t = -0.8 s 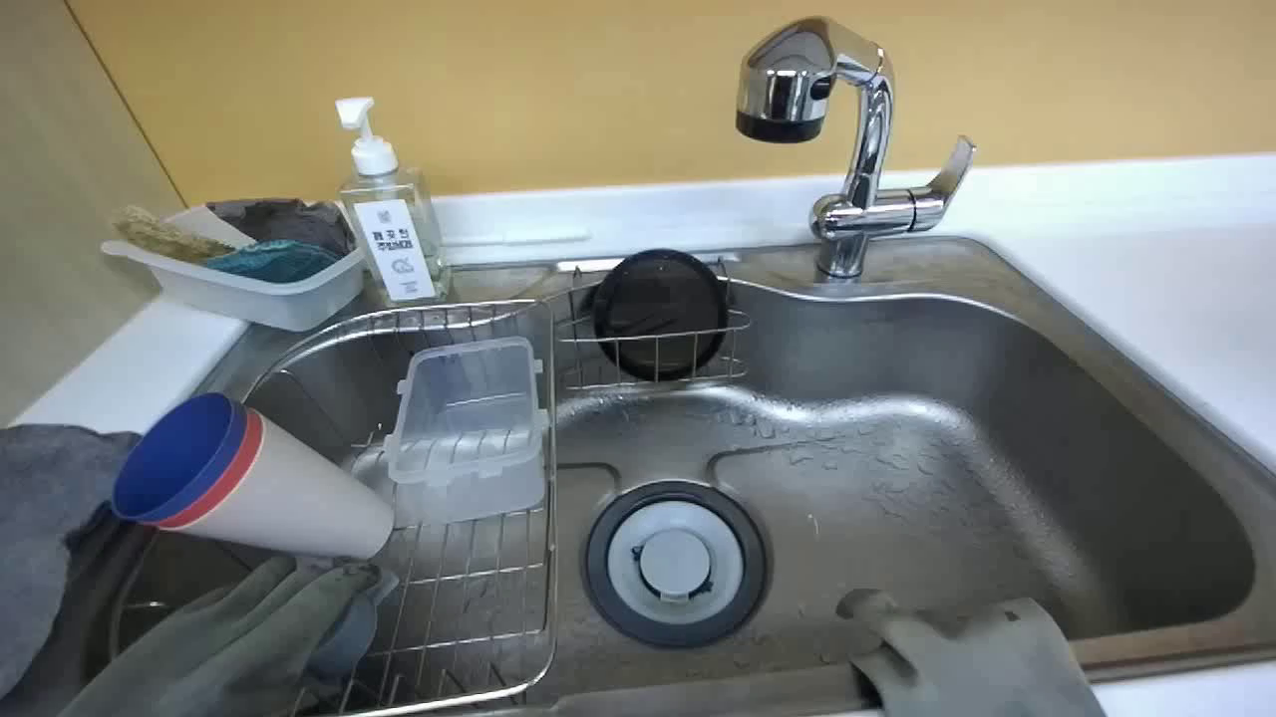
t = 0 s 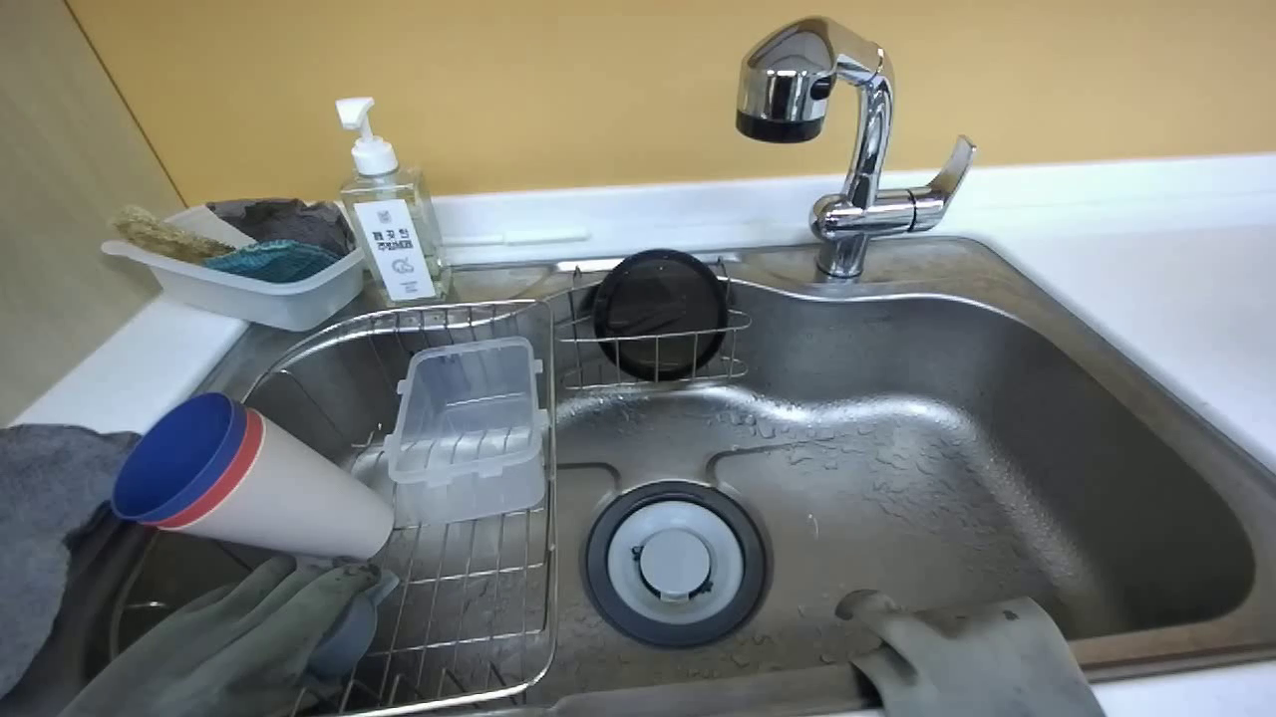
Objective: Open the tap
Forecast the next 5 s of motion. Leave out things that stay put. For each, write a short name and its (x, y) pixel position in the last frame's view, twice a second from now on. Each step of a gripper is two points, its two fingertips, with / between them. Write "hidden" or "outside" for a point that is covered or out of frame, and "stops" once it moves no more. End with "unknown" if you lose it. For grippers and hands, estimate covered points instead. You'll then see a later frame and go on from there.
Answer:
black robot gripper: outside outside outside (1142, 44)/(1274, 54) (1086, 66)/(1212, 75) (1016, 94)/(1132, 102) (984, 115)/(1091, 122) (956, 135)/(1054, 143) (959, 153)/(1056, 159) (979, 161)/(1077, 169) (1017, 164)/(1119, 172)

